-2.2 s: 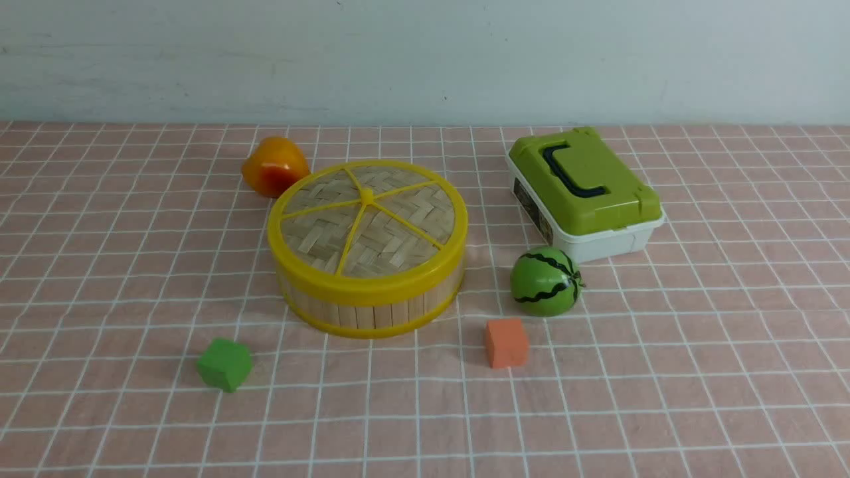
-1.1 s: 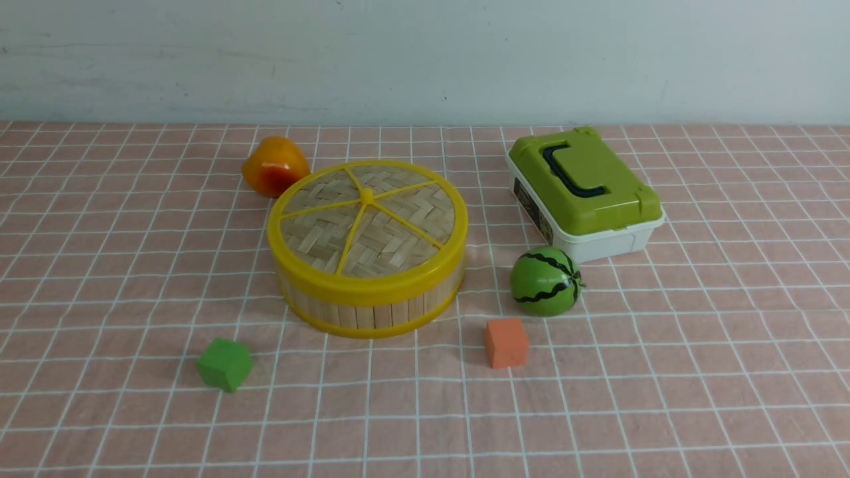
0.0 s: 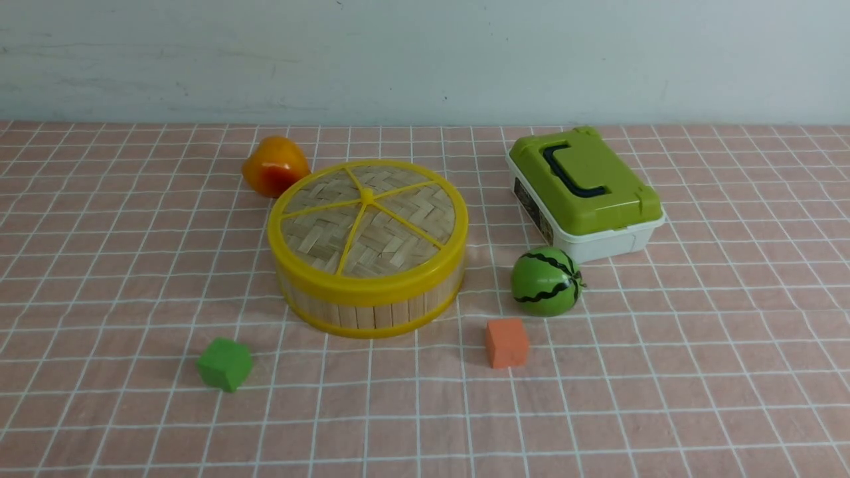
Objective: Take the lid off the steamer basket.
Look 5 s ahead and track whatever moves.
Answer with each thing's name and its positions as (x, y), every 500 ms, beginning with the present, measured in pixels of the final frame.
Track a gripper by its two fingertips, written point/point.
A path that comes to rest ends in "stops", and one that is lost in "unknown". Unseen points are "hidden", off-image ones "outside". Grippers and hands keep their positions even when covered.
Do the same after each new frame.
yellow-rimmed woven steamer lid: (369, 228) (369, 228) (369, 228) (369, 228) (369, 228) (369, 228) (370, 228) (372, 228) (375, 211) (208, 159) (139, 233)
robot's left gripper: outside outside (29, 169)/(35, 167) (256, 192)/(256, 192) (343, 156)/(375, 164) (356, 176)/(395, 184) (363, 197)/(390, 202) (369, 198)/(379, 200) (368, 177)/(378, 180) (202, 55)/(215, 57) (130, 231)/(142, 229)

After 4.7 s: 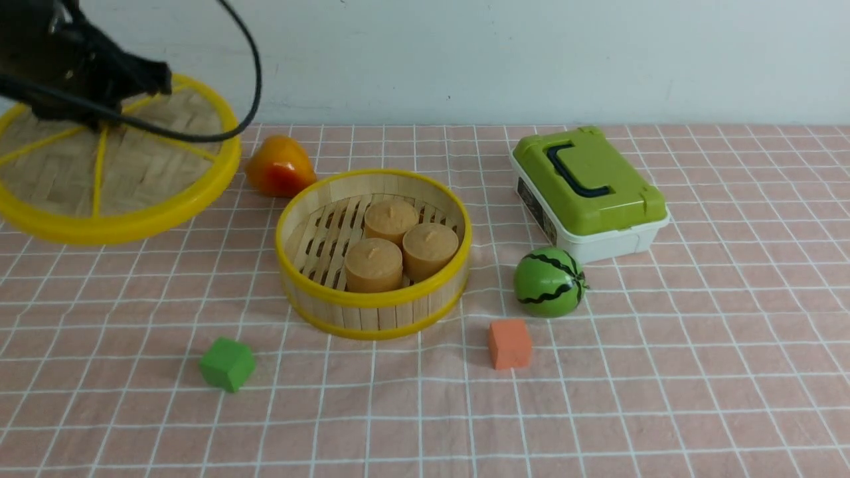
yellow-rimmed woven steamer lid: (112, 158) (157, 283) (159, 281) stops
robot's left gripper: (104, 116)/(119, 116) (145, 255)/(157, 253) (151, 253)/(173, 247) (65, 50)/(69, 49) outside (34, 303)/(34, 303) (53, 418)/(53, 418) outside outside stops

